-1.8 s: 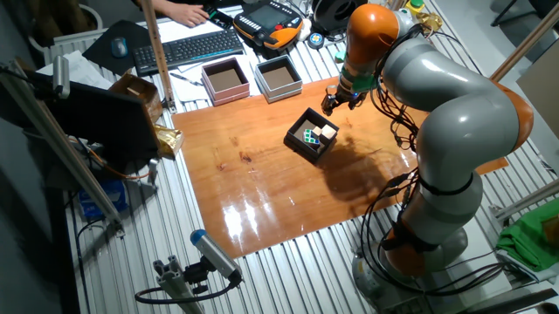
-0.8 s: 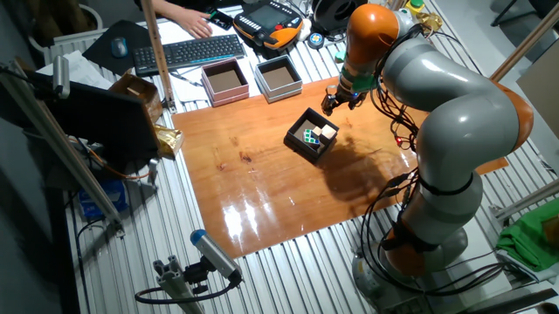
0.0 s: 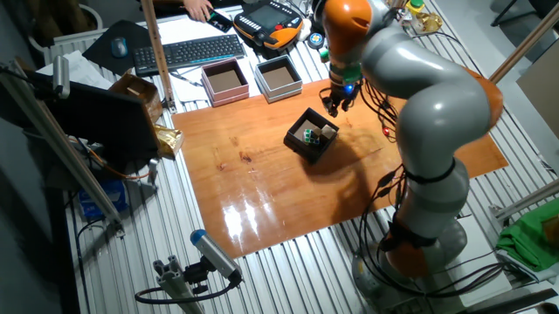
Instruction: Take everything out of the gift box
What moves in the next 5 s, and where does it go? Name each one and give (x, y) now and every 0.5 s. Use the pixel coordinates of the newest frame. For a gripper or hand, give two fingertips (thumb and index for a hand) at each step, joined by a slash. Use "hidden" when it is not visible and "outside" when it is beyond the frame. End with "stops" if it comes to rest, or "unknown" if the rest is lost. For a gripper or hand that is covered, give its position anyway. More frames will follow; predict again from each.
robot gripper: (333, 116)/(346, 109) (336, 115)/(340, 107) (338, 115)/(336, 106) (339, 115)/(340, 106) (338, 115)/(342, 107) (336, 115)/(342, 108) (328, 117)/(339, 110) (316, 124)/(331, 118) (313, 131)/(325, 125) (314, 128)/(326, 122) (313, 126)/(326, 120)
human hand: (212, 8)/(209, 19) (193, 13)/(192, 23) (181, 16)/(182, 25) stops

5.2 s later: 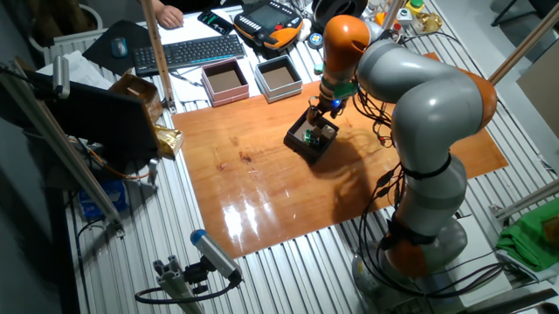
small wooden cube: (316, 132) (316, 132) (316, 132) (316, 132) (322, 126) (328, 117) (338, 115) (349, 118) (357, 120) stops
robot gripper: (313, 126)/(326, 120) (311, 133)/(325, 127) (311, 135)/(323, 130) (313, 135)/(321, 131) (319, 128)/(326, 124) (325, 119)/(332, 115) (327, 116)/(337, 111) (327, 117)/(341, 110) (324, 120)/(342, 113) (310, 128)/(331, 126) (305, 132)/(326, 136)

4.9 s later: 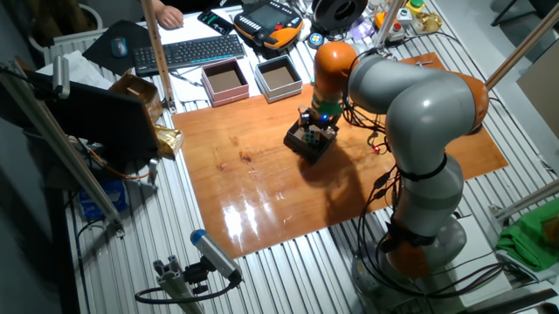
Rubik's cube: (311, 137) (311, 137) (311, 137) (311, 137) (311, 137) (311, 137) (311, 137) (314, 137) (319, 130) (329, 118) (339, 110)
robot gripper: (305, 132)/(327, 135) (305, 133)/(325, 138) (305, 135)/(323, 140) (305, 137)/(321, 142) (304, 136)/(321, 142) (304, 136)/(321, 142) (304, 136)/(321, 142) (307, 135)/(322, 140) (311, 128)/(327, 132) (321, 116)/(337, 120) (332, 109)/(347, 112)

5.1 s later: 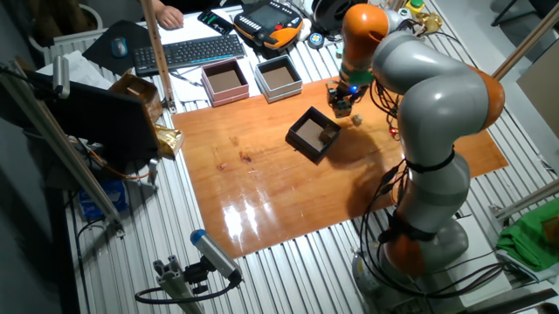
robot gripper: (335, 108)/(349, 111) (343, 110)/(357, 110) (341, 108)/(364, 105) (331, 112)/(355, 113) (321, 118)/(343, 123) (315, 126)/(335, 130) (318, 132)/(335, 129) (319, 134)/(335, 130) (317, 134)/(334, 132) (313, 134)/(333, 134) (310, 133)/(332, 133)

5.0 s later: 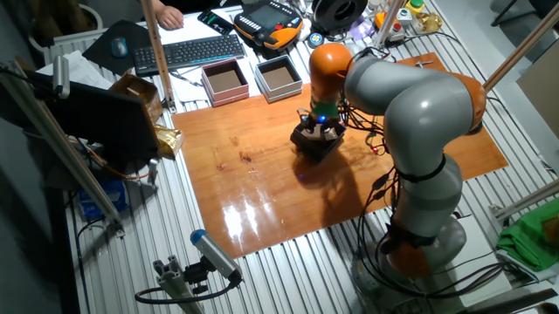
large wooden cube: (330, 135) (328, 135) (327, 135) (327, 136) (327, 136) (328, 132) (329, 126) (339, 114) (347, 109) stops
robot gripper: (310, 133)/(332, 133) (313, 133)/(336, 132) (315, 134)/(337, 132) (317, 136)/(336, 133) (319, 137)/(335, 134) (321, 133)/(335, 131) (322, 125)/(337, 127) (332, 113)/(346, 114) (340, 110)/(354, 108) (345, 113)/(359, 108) (338, 109)/(360, 105)

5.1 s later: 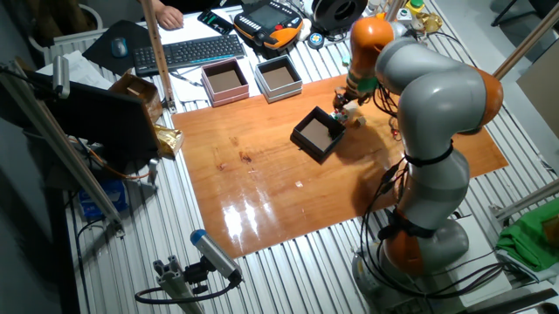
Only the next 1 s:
robot gripper: (337, 108)/(361, 104) (330, 109)/(350, 108) (325, 113)/(342, 116)

